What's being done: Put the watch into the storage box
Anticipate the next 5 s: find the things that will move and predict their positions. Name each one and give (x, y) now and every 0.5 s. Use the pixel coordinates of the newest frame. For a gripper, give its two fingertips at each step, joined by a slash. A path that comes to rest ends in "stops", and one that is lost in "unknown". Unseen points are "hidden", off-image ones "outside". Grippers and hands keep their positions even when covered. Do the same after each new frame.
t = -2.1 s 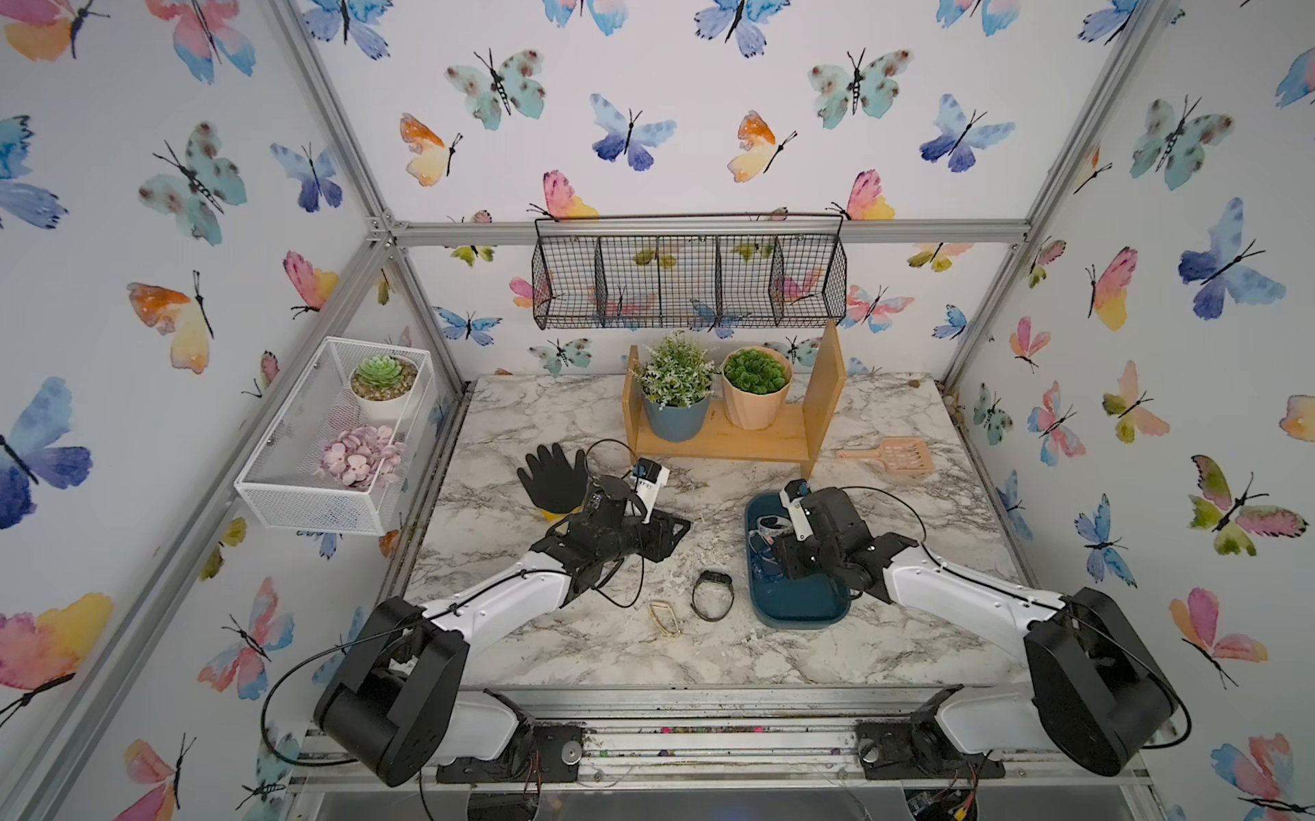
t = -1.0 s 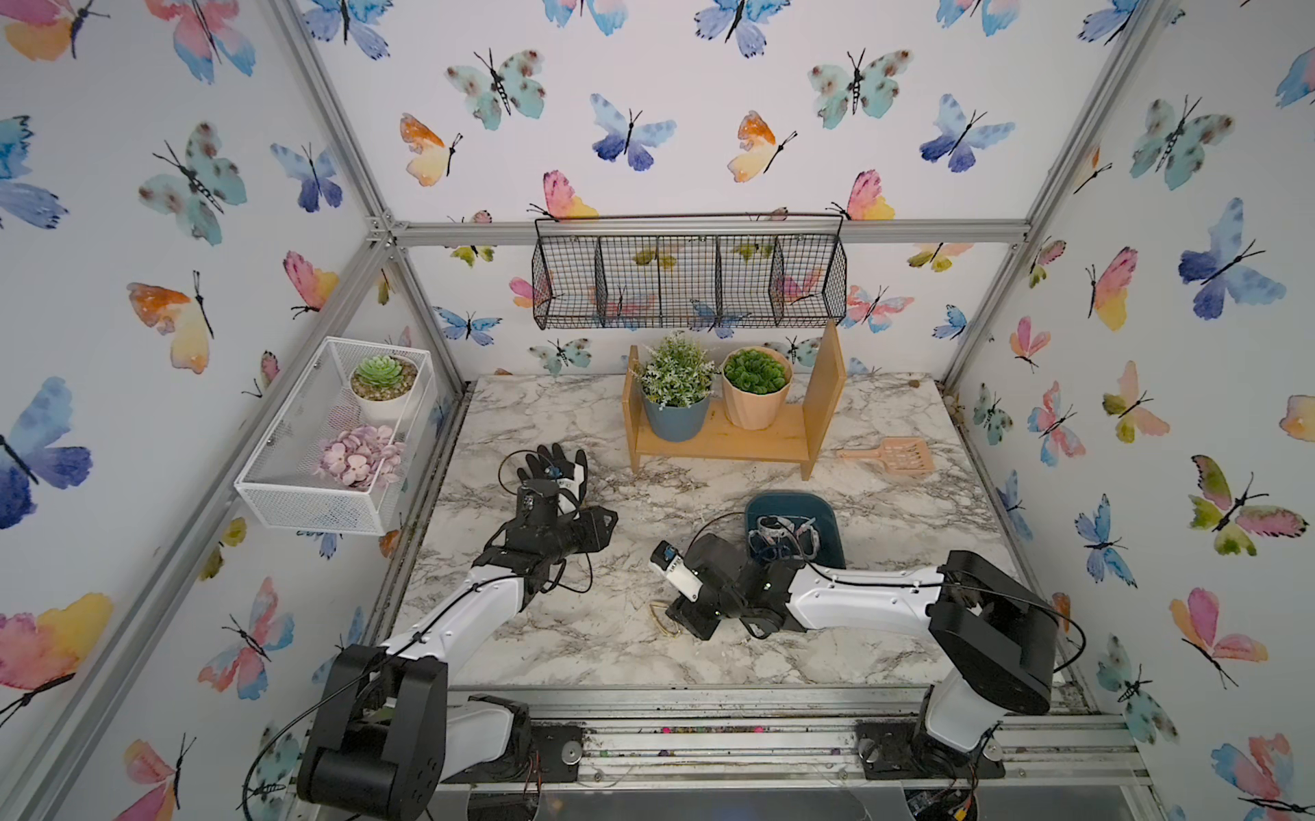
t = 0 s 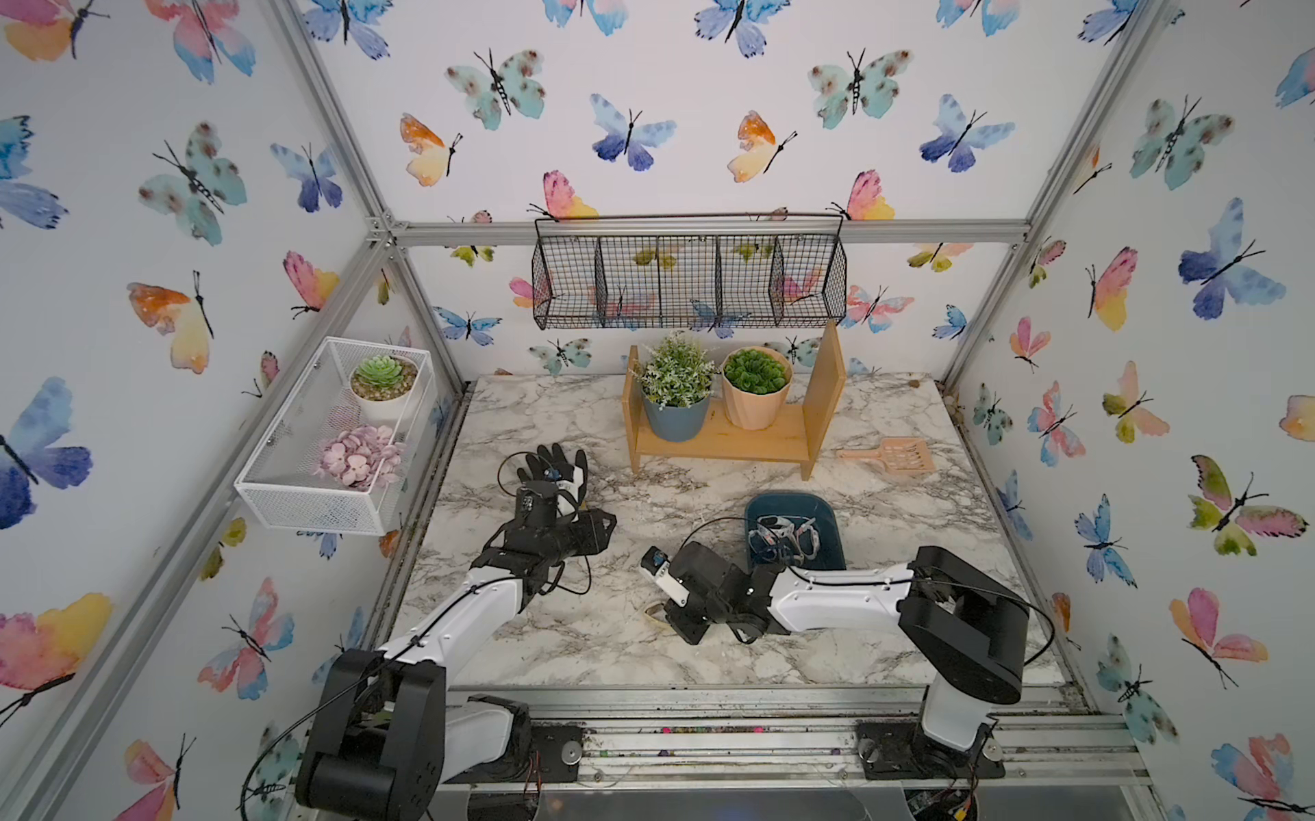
beige watch: (664, 612) (719, 577) (775, 542) (807, 555) (810, 566) hidden hidden hidden (816, 569) stops
robot's left gripper: (595, 522)/(616, 520) (650, 512)/(670, 518) (697, 526)/(715, 536) (703, 524)/(720, 534) (703, 525)/(721, 535) (703, 522)/(722, 532) (667, 505)/(687, 511) (615, 516)/(636, 517) (613, 524)/(634, 525) stops
robot's right gripper: (666, 610)/(667, 608) (709, 558)/(711, 556) (788, 530)/(790, 530) (821, 557)/(823, 558) (815, 563)/(822, 564) (812, 559)/(825, 559) (762, 559)/(777, 553) (711, 591)/(723, 578) (692, 623)/(702, 608) (689, 623)/(698, 611) (688, 618)/(691, 614)

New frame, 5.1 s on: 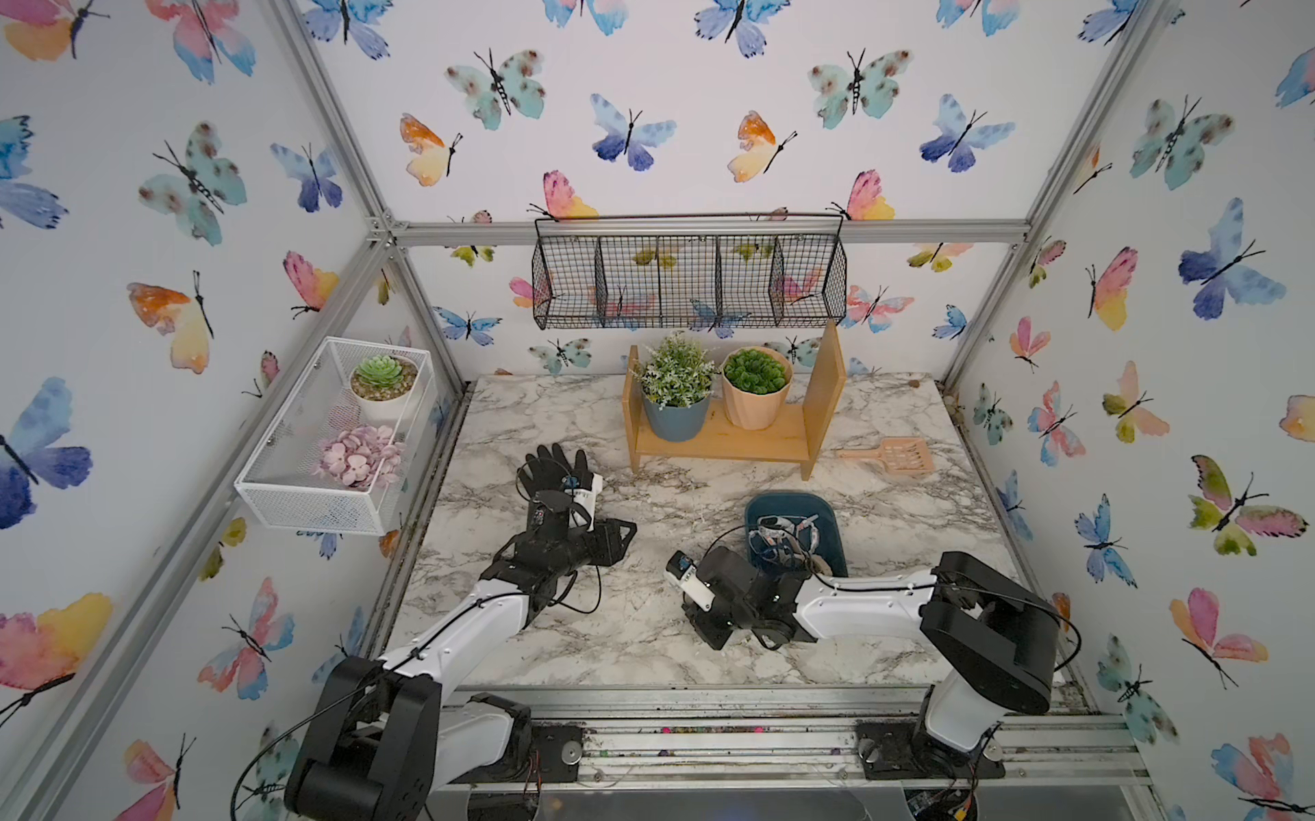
black watch: (701, 601) (697, 584) (734, 576) (776, 588) (784, 596) stops
robot's left gripper: (614, 526)/(635, 527) (631, 520)/(651, 524) (682, 530)/(700, 541) (688, 527)/(706, 539) (689, 527)/(707, 539) (688, 528)/(707, 540) (655, 504)/(675, 513) (517, 472)/(561, 464) (476, 513)/(524, 498) (480, 516)/(531, 503) (495, 512)/(548, 506)
robot's right gripper: (687, 617)/(689, 613) (681, 590)/(684, 586) (719, 568)/(723, 565) (764, 564)/(767, 562) (776, 585)/(780, 584) (770, 593)/(784, 588) (756, 573)/(785, 562) (792, 482)/(839, 476) (857, 467)/(912, 473) (874, 496)/(929, 504) (863, 501)/(917, 506)

